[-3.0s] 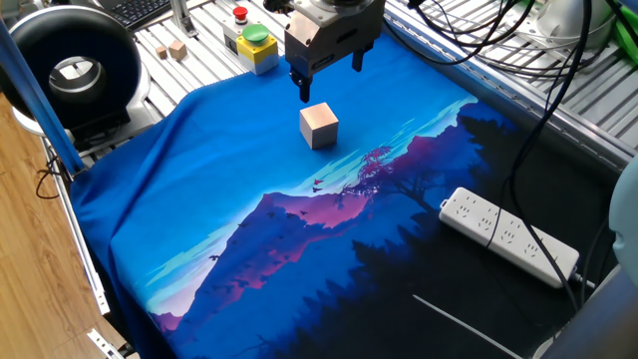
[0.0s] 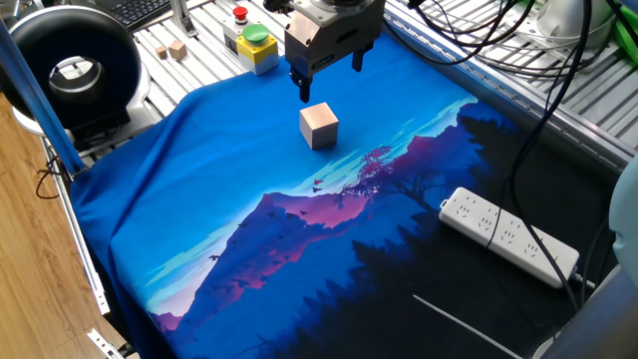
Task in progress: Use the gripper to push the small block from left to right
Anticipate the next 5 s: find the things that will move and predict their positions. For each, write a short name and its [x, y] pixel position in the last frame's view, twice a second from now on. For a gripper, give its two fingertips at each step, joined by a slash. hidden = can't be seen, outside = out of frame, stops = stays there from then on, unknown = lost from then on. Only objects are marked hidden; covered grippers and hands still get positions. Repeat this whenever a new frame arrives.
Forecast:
gripper: [308, 99]/[356, 72] [308, 99]/[356, 72] [308, 99]/[356, 72] [331, 86]/[335, 85] [332, 87]/[335, 85] [335, 83]/[338, 81] [327, 86]/[356, 69] [315, 86]/[358, 57] [319, 80]/[355, 55] [336, 66]/[339, 64] [334, 77]/[337, 75]

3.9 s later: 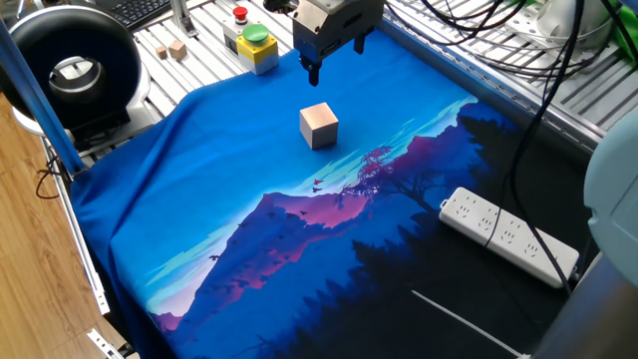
gripper: [318, 81]/[354, 56] [337, 65]/[339, 63] [334, 74]/[337, 72] [319, 85]/[344, 76] [310, 87]/[354, 65] [320, 83]/[356, 62] [342, 72]/[345, 71] [340, 79]/[343, 78] [347, 82]/[350, 80] [313, 89]/[359, 68] [318, 85]/[354, 66]

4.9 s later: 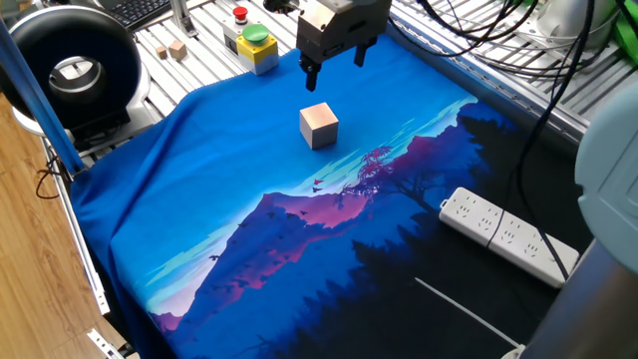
gripper: [316, 86]/[352, 68] [323, 83]/[359, 62] [343, 72]/[347, 69] [348, 70]/[350, 68] [358, 64]/[360, 62] [363, 58]/[365, 56] [363, 59]/[366, 56] [361, 60]/[364, 58] [359, 61]/[362, 59] [357, 63]/[359, 61] [356, 66]/[359, 64]

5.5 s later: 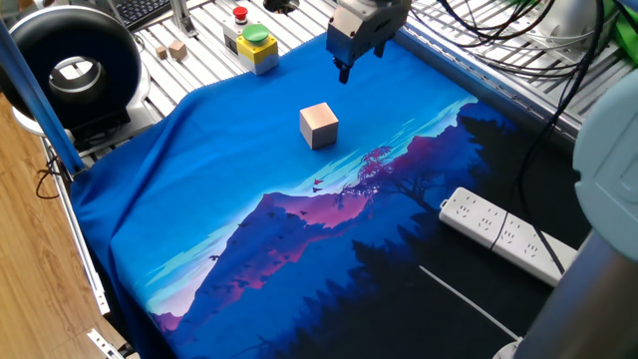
gripper: [358, 69]/[360, 67] [348, 72]/[350, 70] [347, 72]/[349, 70] [346, 78]/[349, 77] [356, 85]/[358, 83] [360, 83]/[363, 81] [363, 83]/[365, 82] [356, 87]/[359, 86] [352, 91]/[354, 89] [350, 94]/[353, 92] [348, 96]/[350, 95]

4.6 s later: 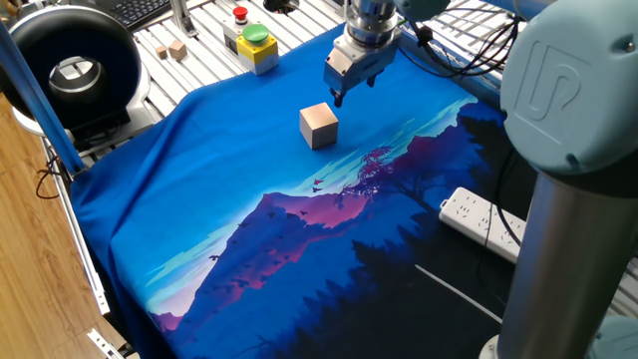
wooden cube block: [319, 126] [319, 126] [319, 126] [315, 126] [310, 130] [309, 130] [308, 130] [307, 131] [305, 133] [300, 137] [293, 142]
gripper: [350, 94]/[353, 92] [348, 96]/[350, 95] [346, 98]/[348, 97] [341, 101]/[343, 99] [335, 103]/[338, 101] [335, 102]/[337, 101] [334, 101]/[336, 100] [330, 102]/[332, 100] [327, 104]/[329, 102] [321, 107]/[323, 106] [314, 113]/[316, 112]

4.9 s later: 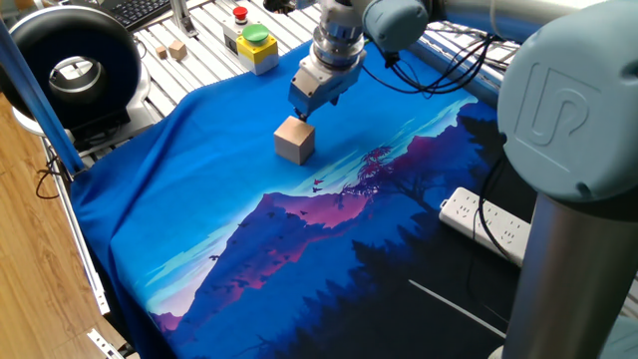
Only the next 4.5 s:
wooden cube block: [294, 141] [289, 146] [282, 153] [275, 161] [272, 167] [270, 170] [268, 173] [265, 177] stops
gripper: [315, 112]/[317, 111] [309, 117]/[312, 115] [304, 122]/[307, 121] [296, 132]/[299, 131] [294, 137]/[297, 136] [299, 139]/[302, 137] [301, 143]/[304, 141] [295, 150]/[298, 148] [293, 148]/[296, 147] [298, 129]/[301, 127]

